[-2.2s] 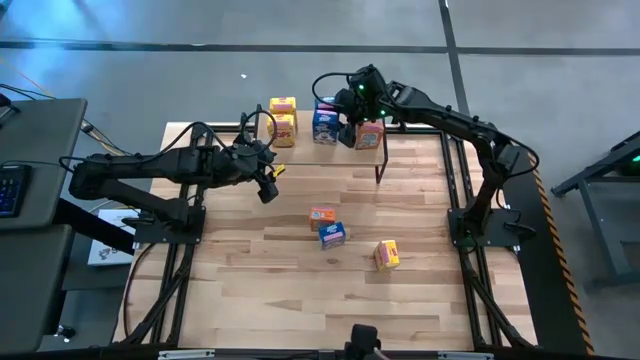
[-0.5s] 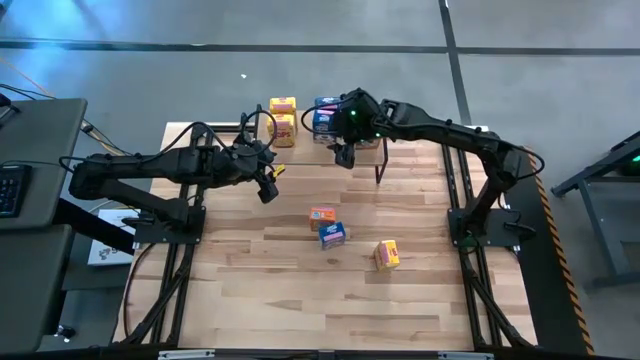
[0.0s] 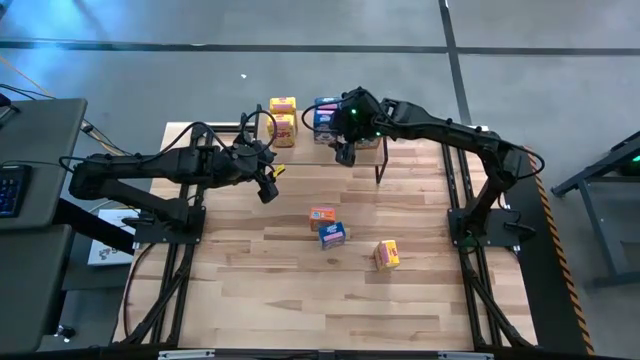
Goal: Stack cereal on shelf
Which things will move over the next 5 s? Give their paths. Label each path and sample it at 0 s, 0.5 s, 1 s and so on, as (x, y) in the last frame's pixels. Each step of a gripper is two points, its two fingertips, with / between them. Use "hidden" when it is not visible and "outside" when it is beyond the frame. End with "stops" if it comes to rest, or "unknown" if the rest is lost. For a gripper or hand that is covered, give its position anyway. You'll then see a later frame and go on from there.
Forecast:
robot's left gripper: (276, 155)/(284, 169) (276, 155)/(284, 169) (277, 155)/(284, 169) (276, 155)/(284, 169) (277, 155)/(284, 169) (276, 167)/(282, 182) (266, 184)/(272, 199) stops
robot's right gripper: (329, 145)/(333, 129) (334, 166)/(336, 149) (348, 188)/(347, 172) (358, 204)/(355, 188) (358, 205)/(358, 188) (351, 211)/(352, 193) (339, 215)/(339, 197) (330, 216)/(329, 199) (326, 216)/(325, 199) (325, 221)/(323, 205) (326, 222)/(324, 205)

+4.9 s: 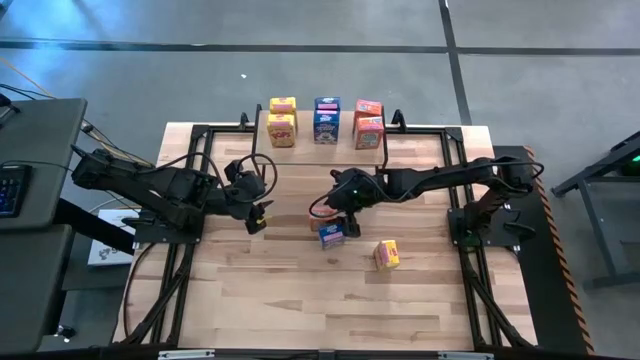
orange cereal box: (322, 219) (322, 219) (322, 219) (322, 219) (323, 219) (329, 213) (348, 187) (363, 165) (370, 154) (370, 150) (368, 148)
robot's right gripper: (326, 222)/(324, 205) (328, 222)/(326, 206) (328, 223)/(326, 207) (328, 223)/(327, 207) (328, 221)/(327, 209) (332, 214)/(331, 203) (352, 193)/(352, 181) (370, 163)/(370, 150) (380, 153)/(379, 141) (374, 155)/(372, 144) (376, 147)/(375, 136)

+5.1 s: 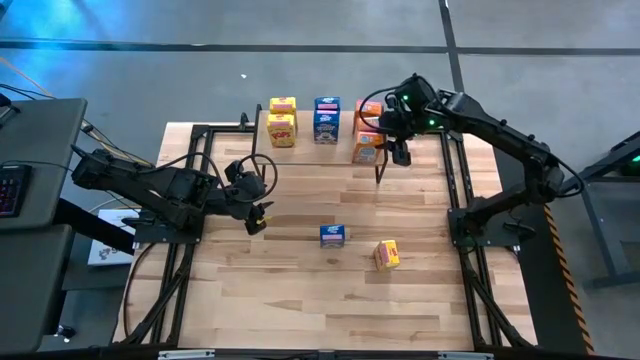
robot's right gripper: (376, 147)/(375, 135) (377, 146)/(376, 134) (377, 145)/(377, 130) (377, 146)/(377, 130) (381, 144)/(381, 127) (387, 157)/(391, 142) (390, 188)/(400, 176) (392, 216)/(404, 207) (390, 240)/(403, 233) (386, 255)/(400, 249) (385, 257)/(399, 251)

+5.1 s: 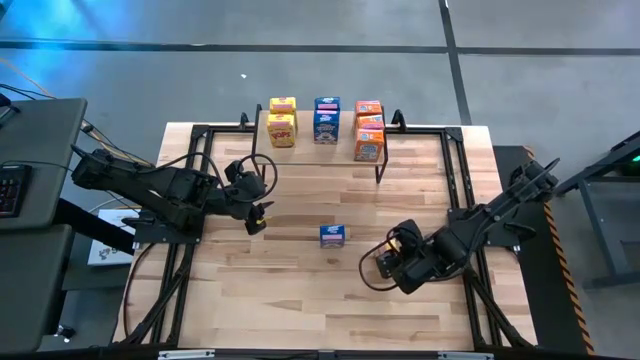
yellow cereal box: (386, 255) (386, 255) (386, 255) (386, 254) (386, 251) (386, 246) (386, 242) (377, 222) (366, 199) (352, 189) (332, 188)
robot's right gripper: (384, 257)/(399, 251) (384, 257)/(399, 252) (381, 256)/(399, 251) (381, 255)/(397, 250) (382, 253)/(393, 250) (383, 255)/(393, 251) (385, 244)/(395, 239) (378, 224)/(388, 217) (367, 202)/(376, 194) (348, 191)/(354, 181) (329, 191)/(331, 179)

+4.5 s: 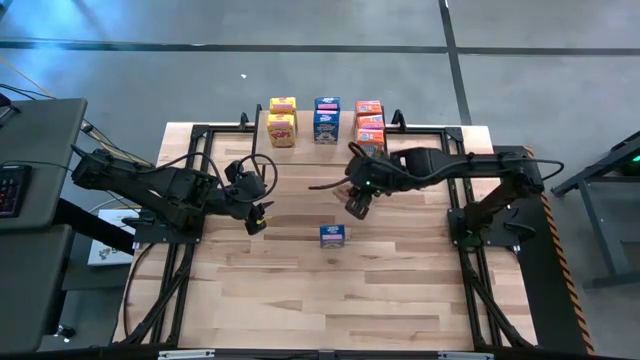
yellow cereal box: (352, 189) (332, 188) (332, 193) (329, 195) stops
robot's right gripper: (348, 191)/(354, 181) (329, 191)/(331, 179) (327, 200)/(328, 189) (327, 202)/(327, 191) (326, 200)/(327, 190) (326, 200)/(327, 189) (326, 201)/(328, 187) (334, 192)/(337, 175) (371, 192)/(376, 175) (401, 200)/(404, 184) (407, 200)/(410, 184)

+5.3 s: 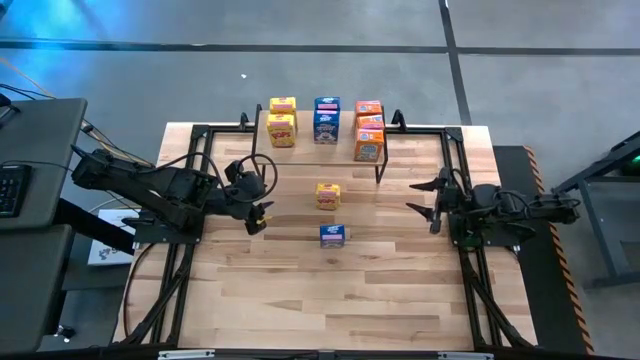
robot's left gripper: (267, 186)/(273, 201) (267, 186)/(273, 201) (267, 186)/(273, 201) (267, 186)/(273, 201) (267, 186)/(273, 201) (267, 186)/(273, 201) (267, 186)/(273, 201) (269, 185)/(271, 202) (282, 183)/(284, 200) (301, 174)/(302, 191) (318, 181)/(317, 197)

